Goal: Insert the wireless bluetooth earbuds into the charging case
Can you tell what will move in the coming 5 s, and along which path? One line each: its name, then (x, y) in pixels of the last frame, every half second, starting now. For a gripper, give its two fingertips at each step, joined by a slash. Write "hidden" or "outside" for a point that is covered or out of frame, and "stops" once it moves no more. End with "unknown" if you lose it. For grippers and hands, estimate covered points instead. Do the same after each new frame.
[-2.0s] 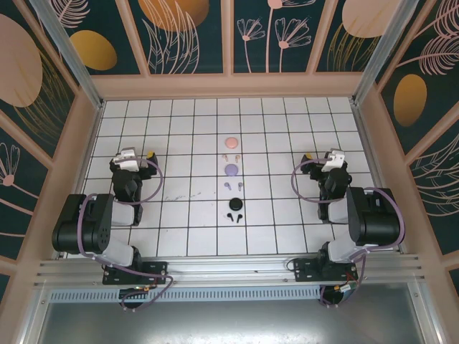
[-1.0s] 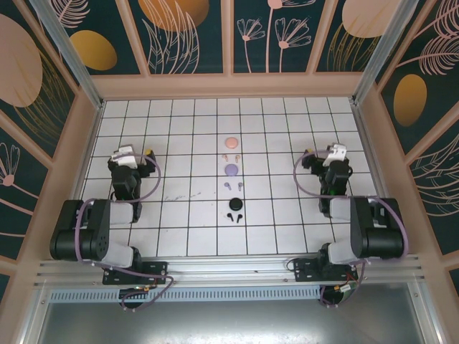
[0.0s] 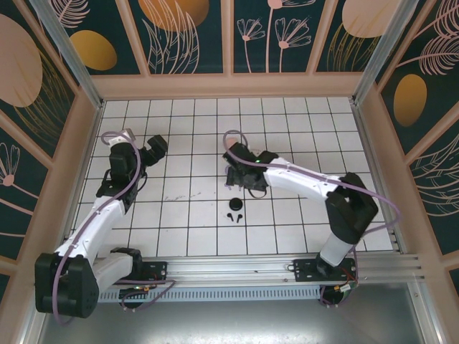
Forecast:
black round charging case: (236, 204) (236, 204) (236, 204) (236, 204) (235, 204) hidden hidden hidden hidden (212, 151) hidden
robot's left gripper: (140, 150)/(159, 138) (147, 158)/(166, 146) (148, 159)/(167, 147) (149, 159)/(168, 147) (149, 160)/(168, 147) (149, 157)/(169, 145) (156, 139)/(173, 129) (173, 165)/(186, 157) (199, 163)/(209, 162) (207, 158)/(213, 157) (207, 156)/(212, 155)
robot's right gripper: (235, 178)/(257, 182) (230, 199)/(250, 201) (229, 201)/(246, 203) (228, 201)/(244, 203) (228, 202)/(242, 204) (229, 202)/(241, 204) (227, 176)/(239, 179) (222, 142)/(232, 148) (214, 146)/(223, 152) (208, 145)/(216, 152) (207, 146)/(216, 153)

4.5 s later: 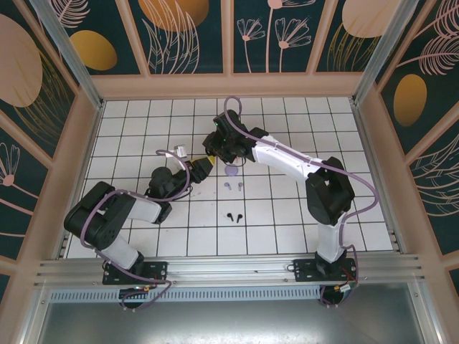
black round charging case: (212, 151) hidden hidden hidden hidden (215, 148) (225, 158) (227, 163) stops
robot's left gripper: (207, 158)/(213, 157) (207, 156)/(212, 155) (208, 154)/(212, 154) (207, 152)/(209, 152) (208, 151)/(209, 151) (213, 152)/(214, 152) (222, 161)/(223, 161) (224, 167)/(225, 168) stops
robot's right gripper: (208, 145)/(216, 152) (207, 146)/(216, 153) (206, 146)/(215, 153) (205, 144)/(214, 151) (204, 142)/(216, 153) (231, 131)/(247, 144) (236, 154)/(251, 153) (230, 164)/(242, 160) (231, 166)/(242, 163) (243, 165)/(254, 165) (236, 161)/(245, 159)

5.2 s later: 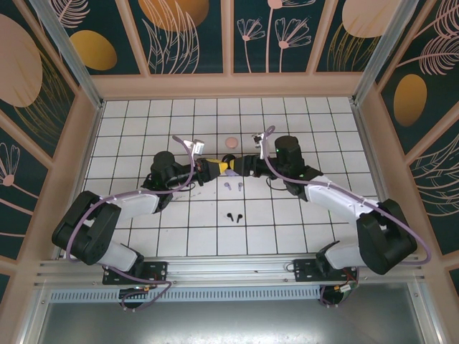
black round charging case: (229, 161) (229, 161) (229, 161) (229, 161) (230, 161) (230, 160) (229, 159) (229, 158) (233, 156) (236, 154) (239, 152)
robot's left gripper: (225, 164)/(226, 165) (225, 164)/(226, 165) (225, 165)/(226, 166) (226, 163)/(227, 164) (227, 163)/(227, 164) (227, 164)/(227, 164) (226, 163)/(227, 163) (225, 160)/(227, 162) (217, 140)/(226, 148) (223, 139)/(230, 148) (229, 149)/(233, 154)
robot's right gripper: (231, 163)/(240, 161) (235, 159)/(244, 159) (239, 160)/(247, 160) (239, 162)/(244, 161) (235, 165)/(239, 164) (234, 161)/(238, 161) (234, 160)/(235, 160) (234, 158)/(234, 158) (241, 146)/(241, 146) (249, 151)/(250, 151) (246, 151)/(246, 151)

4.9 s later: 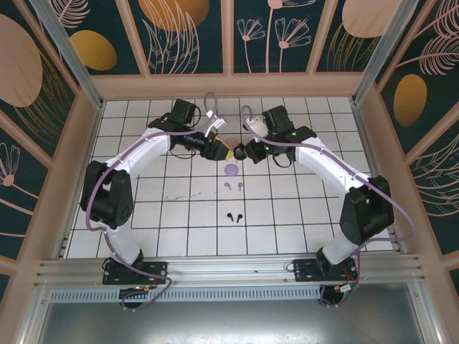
black round charging case: (240, 152) (236, 152) (232, 152) (228, 148) (216, 139) (190, 133) (174, 131) stops
robot's left gripper: (228, 149)/(232, 154) (230, 151)/(233, 155) (230, 153)/(232, 155) (230, 153)/(231, 155) (217, 139)/(219, 141) (189, 139)/(192, 141) (174, 133)/(177, 133) stops
robot's right gripper: (247, 151)/(247, 151) (239, 152)/(239, 152) (238, 151)/(238, 151) (237, 150)/(246, 144) (244, 180)/(257, 176) (235, 202)/(248, 200) (224, 210)/(234, 206) (225, 216)/(235, 212) stops

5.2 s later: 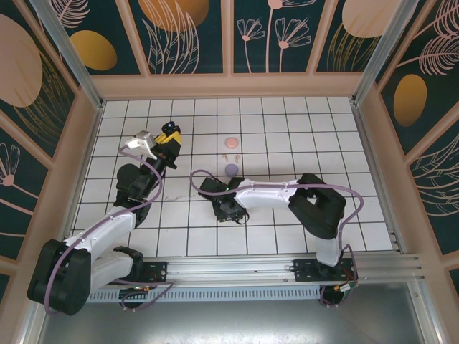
black round charging case: (171, 129) (172, 130) (173, 130) (179, 129) (201, 138) (208, 136) (212, 133) stops
robot's left gripper: (173, 132)/(176, 133) (174, 133)/(178, 134) (175, 133)/(178, 134) (179, 131)/(182, 133) (202, 141)/(205, 144) (208, 139)/(212, 142) (214, 135)/(217, 139) (216, 133)/(220, 137) stops
robot's right gripper: (226, 215)/(233, 213) (227, 215)/(233, 214) (229, 215)/(232, 214) (231, 187)/(233, 187) (239, 127)/(241, 127) (227, 123)/(229, 122) (220, 129)/(222, 128) (219, 125)/(221, 124) (217, 126)/(219, 125) (215, 128)/(217, 127) (212, 134)/(217, 131)

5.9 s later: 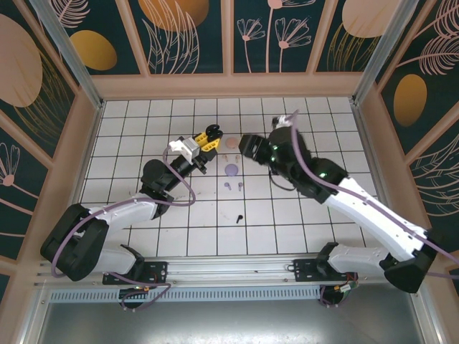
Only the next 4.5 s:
black round charging case: (214, 133) (211, 136) (208, 140) (206, 141) (206, 141) (206, 140) (209, 138) (215, 139) (219, 138) (219, 137)
black earbud: (212, 133) (209, 136) (206, 140) (205, 141) (204, 141) (205, 140) (208, 138) (214, 138) (217, 137) (217, 136)
robot's left gripper: (215, 135)/(218, 139) (210, 142)/(214, 146) (208, 143)/(211, 147) (207, 144)/(211, 147) (207, 144)/(211, 147) (207, 144)/(210, 147) (210, 140)/(213, 143) (217, 141)/(220, 145) stops
robot's right gripper: (244, 140)/(262, 145) (240, 204)/(253, 208) (239, 215)/(249, 219) (236, 215)/(245, 218) (238, 216)/(244, 218) (238, 212)/(242, 213) (242, 168)/(246, 169) (242, 114)/(247, 114) (230, 119)/(234, 118) (224, 131)/(228, 129)

